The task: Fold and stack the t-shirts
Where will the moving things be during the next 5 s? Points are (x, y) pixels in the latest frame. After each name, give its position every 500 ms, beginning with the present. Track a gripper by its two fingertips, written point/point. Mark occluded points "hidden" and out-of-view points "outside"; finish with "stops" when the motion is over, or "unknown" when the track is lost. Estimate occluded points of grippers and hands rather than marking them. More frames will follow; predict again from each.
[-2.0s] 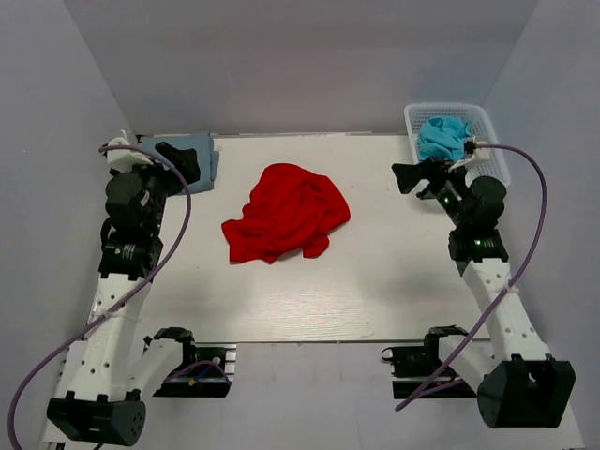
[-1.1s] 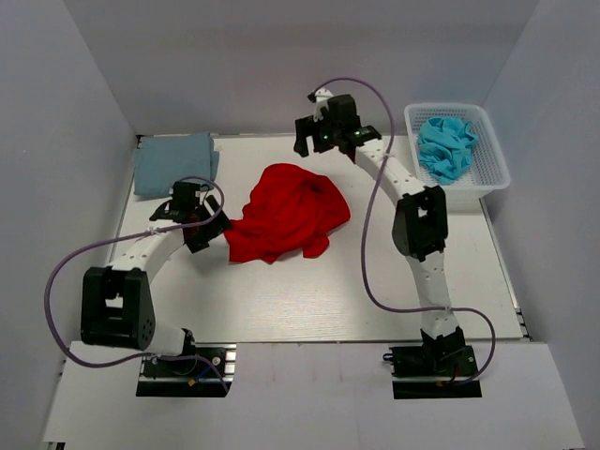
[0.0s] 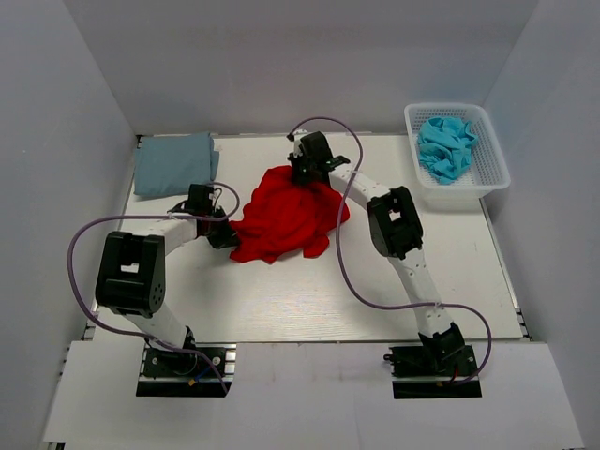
red t-shirt: (288, 215) (281, 189) (289, 169) (294, 218) (300, 245) (302, 247) (302, 247) (302, 247) (302, 247) (302, 247) (302, 239)
robot's left gripper: (240, 242)/(240, 242) (209, 181)/(209, 181) (135, 154)/(135, 154) (102, 172)/(102, 172) (193, 180)/(193, 180) (201, 198)/(223, 182) (245, 182)/(270, 175) (307, 228)/(328, 232) (323, 228)/(324, 228) (320, 216)/(320, 216) (312, 201)/(312, 201)
robot's right gripper: (294, 180)/(294, 180) (330, 119)/(330, 119) (391, 109)/(391, 109) (427, 137)/(427, 137) (344, 170)/(344, 170) (315, 172)/(332, 172) (358, 196)/(385, 202) (385, 241)/(412, 253) (382, 260)/(409, 272) (368, 277)/(389, 286) (371, 277)/(371, 277)

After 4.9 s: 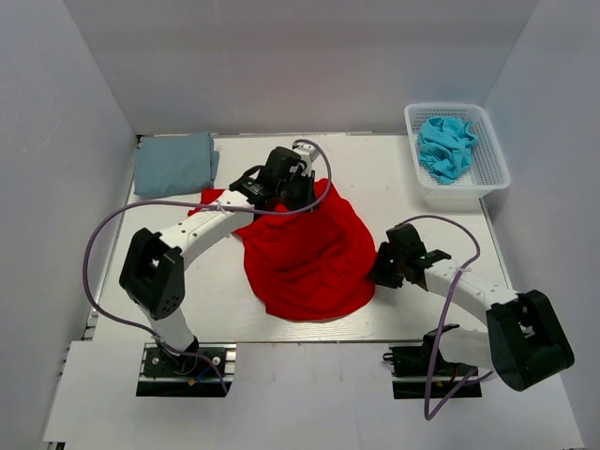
red t-shirt: (301, 247) (305, 214) (304, 198) (307, 233) (310, 269) (301, 239) (300, 213) stops
robot's left gripper: (318, 205)/(318, 205) (268, 160)/(268, 160) (159, 126)/(159, 126) (50, 179)/(50, 179) (132, 167)/(132, 167) (215, 173)/(215, 173) (223, 140)/(223, 140) (210, 169)/(237, 158) (230, 259)/(254, 246) (231, 276)/(255, 263) (231, 276)/(255, 262)
robot's right gripper: (367, 277)/(374, 280) (393, 211)/(393, 211) (454, 145)/(454, 145) (568, 130)/(568, 130) (496, 145)/(496, 145) (404, 168)/(404, 168) (381, 119)/(381, 119) (365, 160)/(393, 161) (366, 238)/(392, 240) (365, 244)/(386, 247) (374, 244)/(375, 244)

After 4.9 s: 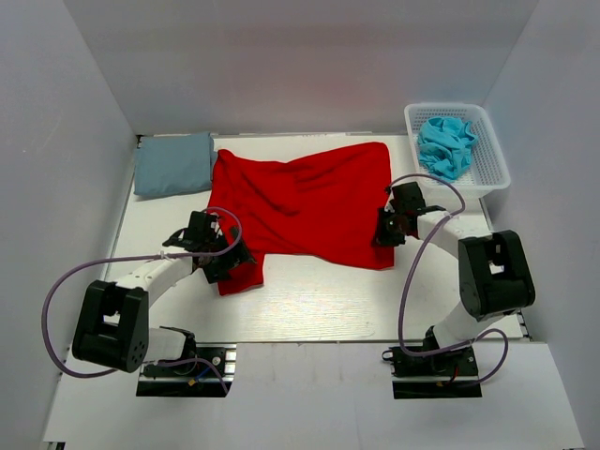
red t-shirt: (303, 212) (302, 209) (300, 205) (300, 205) (300, 205) (300, 205) (300, 205) (300, 204) (300, 198) (283, 196) (261, 210)
robot's left gripper: (231, 276)/(255, 262) (231, 276)/(254, 261) (230, 277)/(253, 260) (227, 277)/(251, 261) (202, 283)/(229, 266) (205, 311)/(224, 293) (227, 291)/(232, 286) (230, 285)/(230, 285) (205, 220)/(205, 220) (130, 134)/(130, 134) (16, 120)/(16, 120)
robot's right gripper: (373, 244)/(374, 244) (381, 226)/(381, 226) (392, 197)/(392, 197) (386, 188)/(392, 190) (387, 203)/(413, 212) (393, 232)/(418, 245) (392, 240)/(408, 251) (396, 238)/(396, 238) (405, 200)/(405, 200) (446, 133)/(446, 133) (499, 130)/(499, 130)

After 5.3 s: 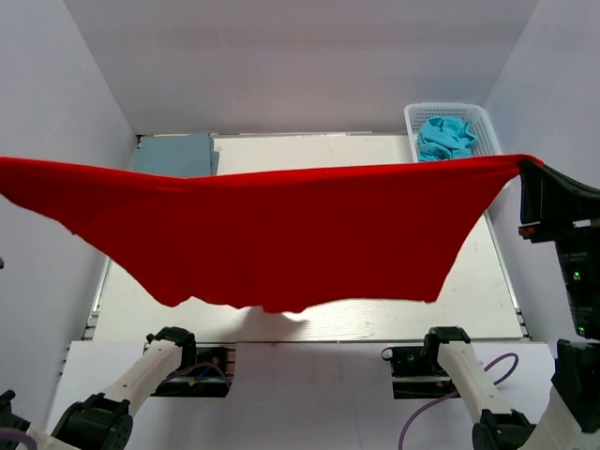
red t-shirt: (268, 230) (278, 247) (293, 243) (305, 233) (306, 228) (306, 228) (306, 228) (306, 225) (307, 217) stops
robot's left gripper: outside (77, 98)/(77, 98) (211, 130)/(211, 130) (229, 122)/(229, 122) (218, 121)/(242, 112) (217, 164)/(243, 154) (227, 250)/(251, 239) (229, 223)/(253, 212) (226, 212)/(250, 202) (167, 259)/(195, 238) (170, 281)/(198, 261)
robot's right gripper: (529, 152)/(529, 152) (475, 151)/(475, 151) (410, 173)/(410, 173) (395, 146)/(395, 146) (381, 132)/(403, 139) (388, 169)/(414, 175) (377, 240)/(401, 247) (372, 238)/(395, 246) (363, 232)/(389, 233) (277, 303)/(290, 277) (266, 302)/(272, 288)

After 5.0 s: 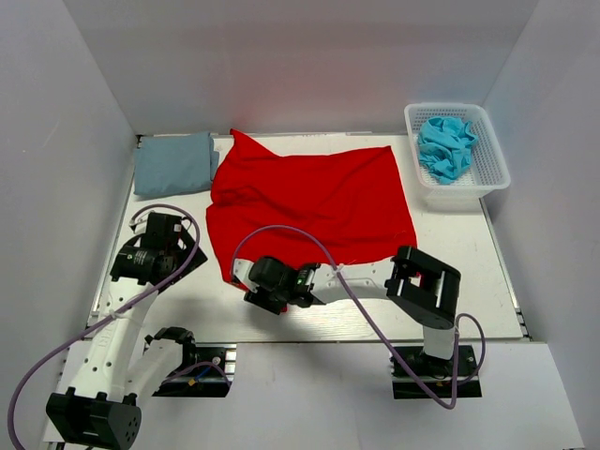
robot's left gripper: (170, 281)/(198, 261) (173, 271)/(202, 252) (192, 236)/(221, 223) (208, 229)/(236, 218) (199, 241)/(227, 229) (195, 243)/(224, 231) (194, 243)/(223, 231) (194, 241)/(223, 229) (191, 250)/(220, 236) (203, 243)/(231, 230) (232, 183)/(256, 174)
robot's right gripper: (267, 303)/(272, 288) (265, 281)/(265, 281) (272, 222)/(272, 222) (279, 220)/(299, 211) (258, 245)/(272, 233) (264, 245)/(275, 236) (267, 241)/(267, 241) (255, 262)/(255, 262) (236, 323)/(239, 319) (266, 273)/(284, 263) (342, 210)/(368, 211)

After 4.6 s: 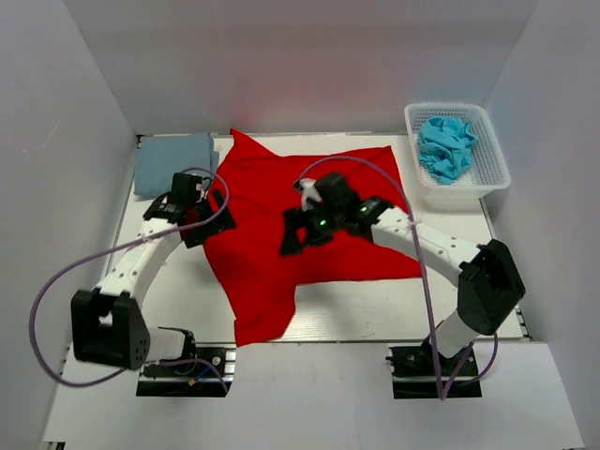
red t-shirt: (304, 227) (304, 225) (303, 220) (301, 210) (301, 210) (301, 210) (301, 210) (301, 210) (301, 211) (303, 216) (306, 216)
robot's left gripper: (208, 239)/(235, 226) (234, 180)/(258, 171) (241, 164)/(264, 156) (239, 157)/(262, 150) (223, 240)/(250, 227) (225, 335)/(251, 319) (235, 323)/(253, 315) (248, 320)/(248, 320) (252, 319)/(252, 319) (248, 331)/(248, 331) (273, 265)/(273, 265)
robot's right gripper: (279, 254)/(300, 246) (345, 207)/(371, 208) (354, 192)/(378, 195) (351, 181)/(375, 185) (375, 203)/(402, 210) (394, 213)/(422, 223) (397, 218)/(425, 230) (407, 236)/(434, 250) (405, 245)/(422, 255) (410, 263)/(410, 263) (405, 254)/(405, 254)

